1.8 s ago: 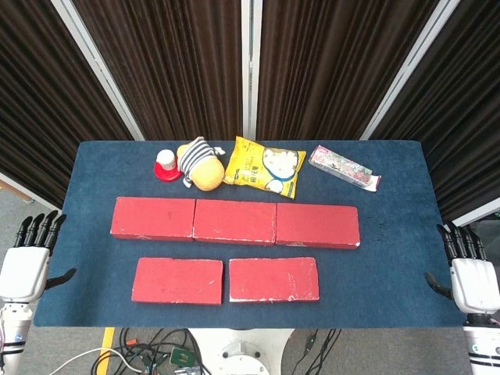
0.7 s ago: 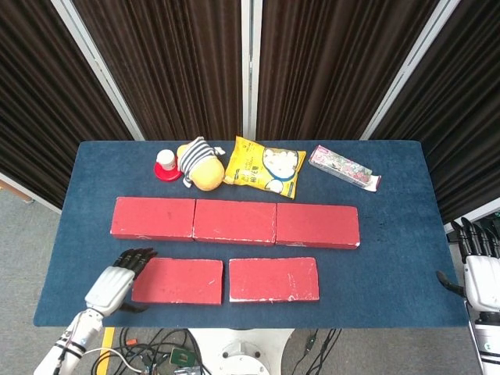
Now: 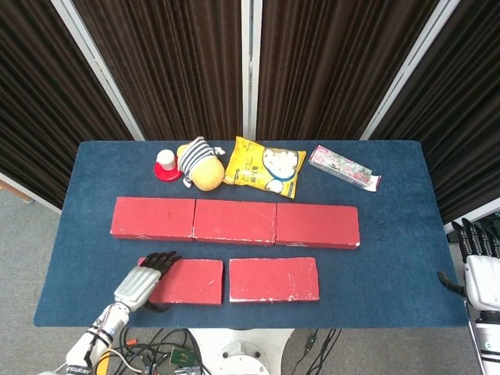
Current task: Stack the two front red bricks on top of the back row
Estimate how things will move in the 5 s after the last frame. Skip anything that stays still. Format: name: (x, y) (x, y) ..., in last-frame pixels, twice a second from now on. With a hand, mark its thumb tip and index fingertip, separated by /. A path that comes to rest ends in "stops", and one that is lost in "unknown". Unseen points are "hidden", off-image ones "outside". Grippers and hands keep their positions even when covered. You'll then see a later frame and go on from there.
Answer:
red brick: (177, 280) (177, 280) (177, 281) (170, 276) (166, 254) (176, 226) (187, 220) (187, 218) stops
left robot hand: (167, 309)/(181, 257) (171, 307)/(187, 257) (173, 306)/(191, 256) (168, 301)/(184, 250) (162, 280)/(177, 228) (172, 251)/(187, 200) (184, 242)/(198, 195) (184, 238)/(200, 193) stops
right robot hand: (438, 272)/(452, 223) (437, 272)/(451, 224) (437, 272)/(452, 224) (439, 272)/(454, 223) (438, 270)/(453, 222) (434, 269)/(447, 221) (428, 270)/(439, 220) (424, 267)/(434, 218) (423, 265)/(433, 216) (425, 265)/(436, 216) (427, 265)/(437, 216)

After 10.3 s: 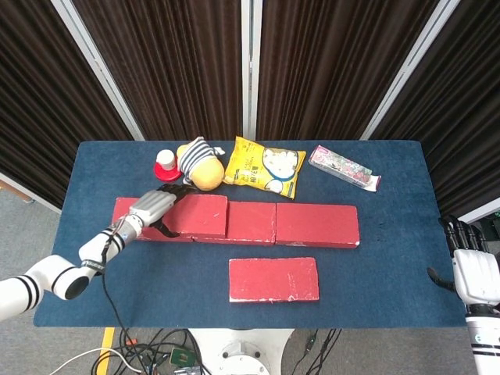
red brick with white scuffs: (273, 280) (273, 280) (273, 280) (273, 280) (273, 280) (273, 280) (273, 280) (273, 279) (273, 278) (280, 256) (293, 221)
left robot hand: (179, 234)/(197, 188) (139, 230)/(144, 177) (99, 259)/(93, 204) (92, 280)/(84, 225) (79, 282)/(68, 228) (74, 283)/(62, 230) stops
right robot hand: (428, 268)/(440, 219) (423, 270)/(430, 216) (372, 286)/(360, 231) (323, 300)/(298, 251) (299, 304)/(267, 257) (287, 306)/(257, 262) (283, 305)/(255, 260) (281, 304)/(256, 256) (279, 302)/(256, 254) (287, 281)/(265, 231) (301, 248)/(279, 195)

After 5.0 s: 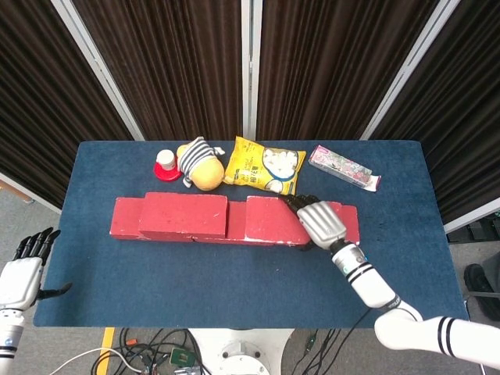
red brick with white scuffs: (293, 221) (294, 212) (277, 216) (275, 217) (273, 217) (271, 217) stops
left robot hand: (72, 284)/(60, 230) (77, 277)/(66, 223) (80, 280)/(71, 227) (80, 281)/(72, 228) (80, 282)/(72, 229) (81, 283)/(72, 230) (81, 285)/(73, 231) (80, 285)/(73, 232) (80, 286)/(72, 233) (80, 285)/(71, 231) (82, 281)/(73, 227)
right robot hand: (301, 248)/(279, 195) (298, 236)/(277, 187) (283, 238)/(262, 193) (280, 238)/(258, 192) (277, 238)/(256, 193) (275, 238)/(254, 193) (274, 239)/(253, 193) (273, 240)/(252, 194) (273, 241)/(252, 195) (287, 240)/(267, 192) (345, 235)/(335, 180)

